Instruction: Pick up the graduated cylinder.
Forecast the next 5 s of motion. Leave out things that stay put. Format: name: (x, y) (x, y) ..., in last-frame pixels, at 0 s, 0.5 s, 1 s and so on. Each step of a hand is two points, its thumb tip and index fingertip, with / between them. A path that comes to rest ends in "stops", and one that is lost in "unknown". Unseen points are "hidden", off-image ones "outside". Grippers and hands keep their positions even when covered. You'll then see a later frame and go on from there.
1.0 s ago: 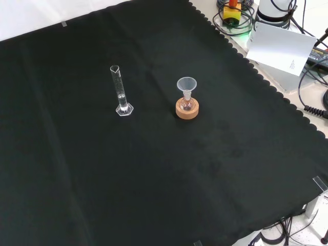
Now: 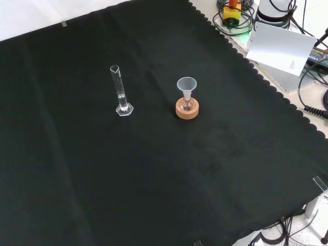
white five-fingered robot hand: outside outside outside (129, 31)/(96, 26) (123, 32)/(89, 26) (127, 55)/(94, 52) (129, 66)/(98, 65) (128, 72)/(99, 72) (130, 75)/(100, 75) (133, 77)/(103, 78) (134, 81)/(104, 83)

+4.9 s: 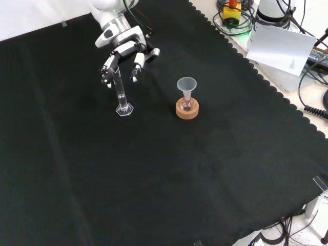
white five-fingered robot hand: (135, 80)/(104, 83) (132, 84)/(101, 86) (132, 85)/(101, 88) (132, 87)/(101, 89) (132, 90)/(102, 92) (131, 91)/(102, 94) (130, 92)/(103, 95) (128, 92)/(104, 95) (126, 92)/(103, 95) (126, 92)/(106, 93) (127, 92)/(109, 90)

